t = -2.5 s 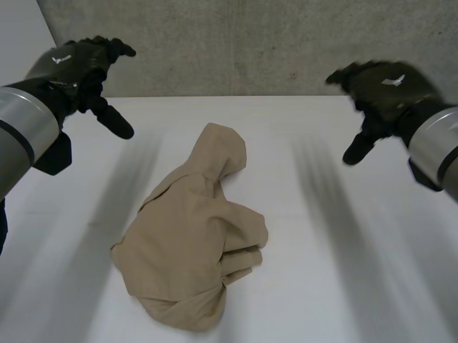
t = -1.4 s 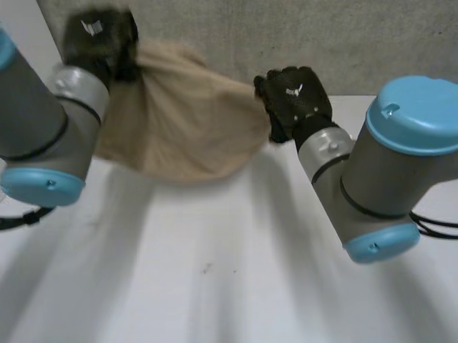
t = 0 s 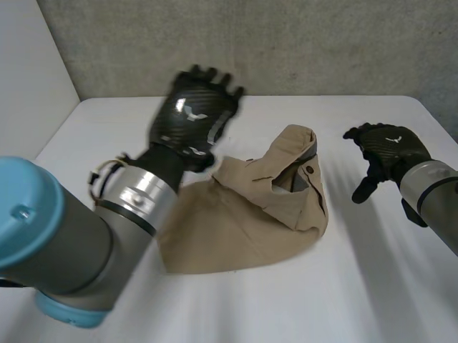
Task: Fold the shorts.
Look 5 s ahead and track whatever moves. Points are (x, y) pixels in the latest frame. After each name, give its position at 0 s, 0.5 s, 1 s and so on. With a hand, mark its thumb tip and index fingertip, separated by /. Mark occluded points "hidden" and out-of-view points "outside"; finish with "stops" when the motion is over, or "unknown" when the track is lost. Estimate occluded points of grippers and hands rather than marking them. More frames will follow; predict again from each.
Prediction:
khaki shorts: (247, 211) (243, 211) (240, 200) (240, 155) (238, 156) (236, 217) (234, 216) stops
left robot hand: (210, 161)/(240, 91) (173, 187)/(191, 126) (160, 206)/(168, 153) (152, 160)/(156, 116) (135, 94)/(137, 62) (158, 137)/(163, 101) (160, 194)/(168, 143) (162, 251)/(174, 184) (174, 319)/(189, 245) (176, 334)/(193, 259) (178, 336)/(195, 265)
right robot hand: (356, 199)/(345, 136) (300, 198)/(285, 154) (275, 164)/(258, 131) (336, 82)/(322, 54) (391, 75)/(377, 48) (364, 154)/(343, 119) (359, 200)/(330, 156) (354, 246)/(317, 194) (352, 252)/(333, 222) (351, 254)/(333, 224) (348, 246)/(335, 221)

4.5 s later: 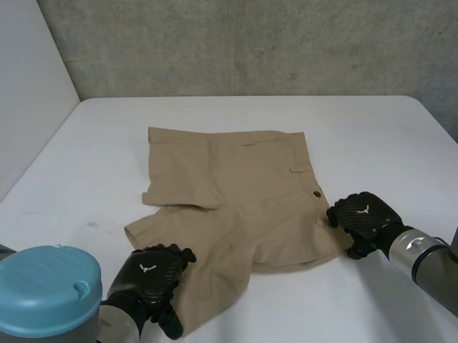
khaki shorts: (233, 214) (233, 214) (232, 214) (233, 209) (242, 214) (249, 223) (249, 224) (247, 220) (247, 216) stops
left robot hand: (176, 334)/(193, 259) (178, 336)/(195, 265) (181, 339)/(196, 278) (175, 308)/(184, 270) (156, 270)/(164, 244) (148, 250)/(157, 230) (158, 234)/(167, 219) (160, 226)/(168, 212) (159, 233)/(169, 210) (164, 246)/(176, 208) (167, 247)/(178, 208)
right robot hand: (351, 254)/(333, 224) (348, 246)/(335, 221) (342, 237)/(332, 219) (343, 232)/(335, 218) (375, 228)/(368, 214) (387, 225)/(378, 212) (370, 233)/(355, 202) (354, 245)/(341, 215) (350, 248)/(341, 226) (352, 245)/(343, 222) (352, 243)/(345, 220)

